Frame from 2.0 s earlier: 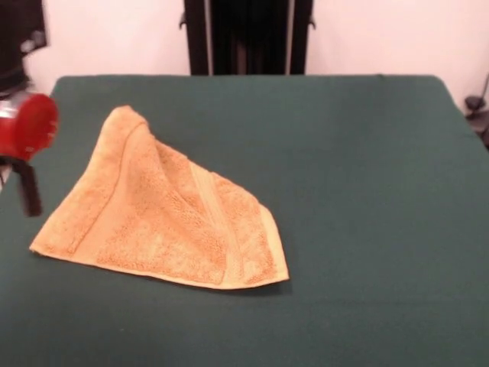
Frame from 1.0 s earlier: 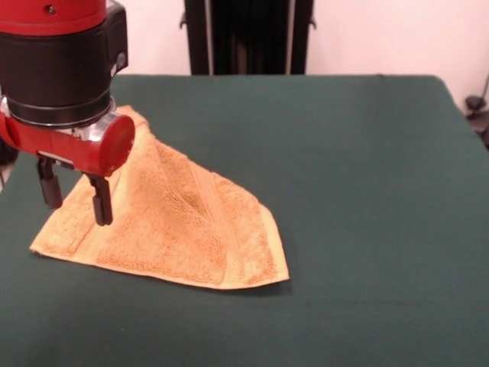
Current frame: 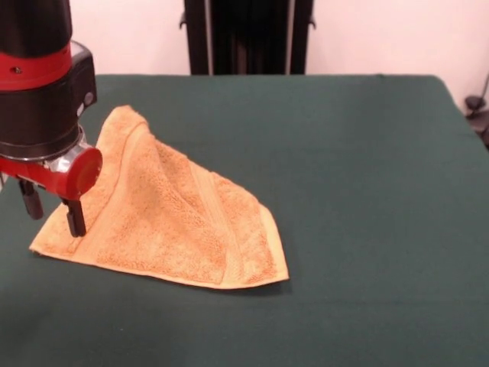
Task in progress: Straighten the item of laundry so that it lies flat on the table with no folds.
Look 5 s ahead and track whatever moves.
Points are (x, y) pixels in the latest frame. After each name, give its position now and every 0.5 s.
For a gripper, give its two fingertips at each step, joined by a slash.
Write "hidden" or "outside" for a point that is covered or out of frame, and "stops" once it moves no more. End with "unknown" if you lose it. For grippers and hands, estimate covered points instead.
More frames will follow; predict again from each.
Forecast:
gripper: (72, 232)/(42, 218) (80, 245)/(51, 232) (94, 249)/(66, 236) (101, 250)/(75, 237) (108, 256)/(83, 243) (108, 256)/(83, 243) (103, 252)/(103, 252) (102, 252)/(102, 252) (97, 255)/(97, 255) (57, 266)/(57, 266) outside

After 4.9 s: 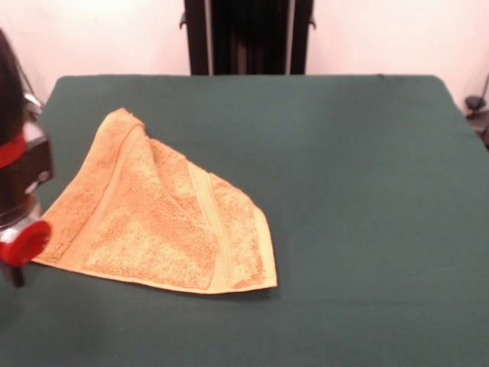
gripper: (9, 281)/(9, 281) outside outside outside (14, 210)/(14, 210) (51, 214)/(51, 214) (84, 229)/(84, 229) (136, 237)/(136, 237) (149, 236)/(149, 236) (162, 250)/(141, 228) (188, 248)/(165, 226)

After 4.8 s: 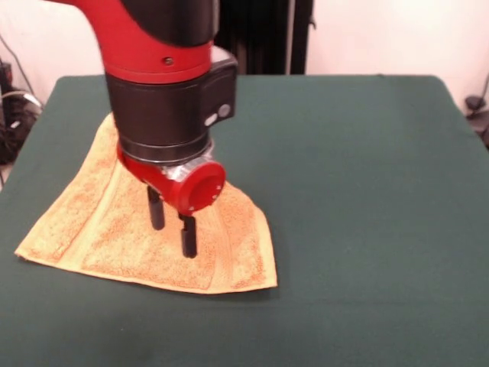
gripper: (168, 251)/(147, 229) (180, 246)/(157, 225) (133, 250)/(115, 230) (145, 259)/(124, 239) (182, 263)/(157, 243) (196, 272)/(169, 251) (249, 291)/(217, 271) (300, 312)/(266, 293) (272, 307)/(242, 287) (240, 286)/(210, 265) (243, 270)/(214, 250)

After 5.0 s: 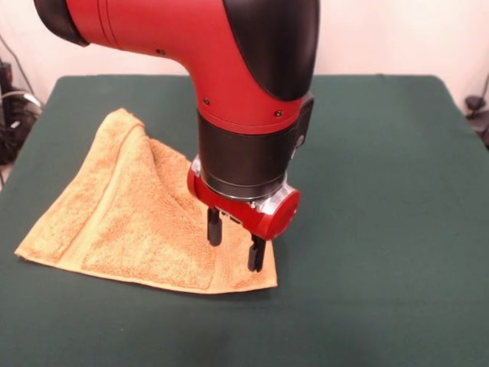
orange towel: (151, 219) (151, 219) (151, 219) (151, 219) (152, 218) (152, 218) (152, 218) (151, 218) (166, 219) (192, 221) (210, 224)
gripper: (247, 266)/(217, 246) (253, 270)/(225, 251) (253, 286)/(225, 267) (260, 292)/(234, 273) (264, 290)/(239, 271) (264, 290)/(239, 271) (247, 279)/(247, 279) (248, 278)/(248, 278) (257, 271)/(257, 271) (317, 242)/(317, 242) (330, 239)/(330, 239)

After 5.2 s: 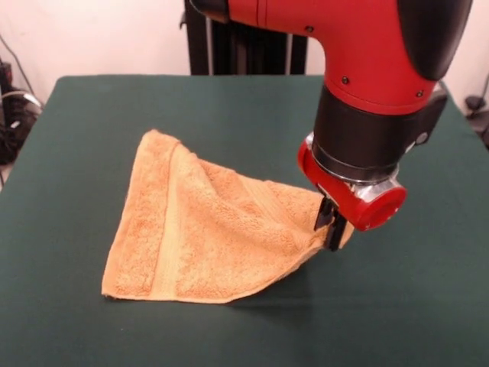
orange towel: (209, 225) (221, 231) (222, 239) (221, 240) (221, 240) (228, 237) (234, 232) (215, 217) (196, 182) (164, 153) (112, 112)
gripper: (323, 242)/(323, 242) (334, 250)/(334, 250) (335, 260)/(335, 260) (326, 250)/(326, 250) (319, 250)/(319, 250) (344, 249)/(344, 249) (337, 219)/(337, 219) (231, 155)/(231, 155) (157, 111)/(157, 111) (132, 72)/(132, 72) (65, 7)/(65, 7)

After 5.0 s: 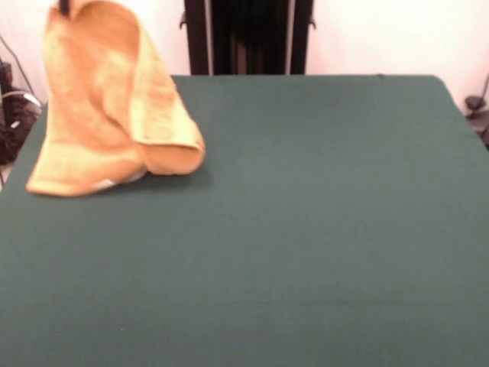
orange towel: (112, 112) (95, 92) (106, 99) (147, 118) (173, 131) (179, 140) (193, 142) (212, 148) (228, 162) (247, 176) (274, 194)
gripper: (65, 7)/(65, 7) outside (83, 1)/(83, 1) (173, 49)/(173, 49) (231, 91)/(231, 91) (236, 116)/(236, 116) (258, 128)/(258, 128) (282, 130)/(282, 130) (296, 139)/(296, 139) (333, 158)/(333, 158) (357, 191)/(357, 191)

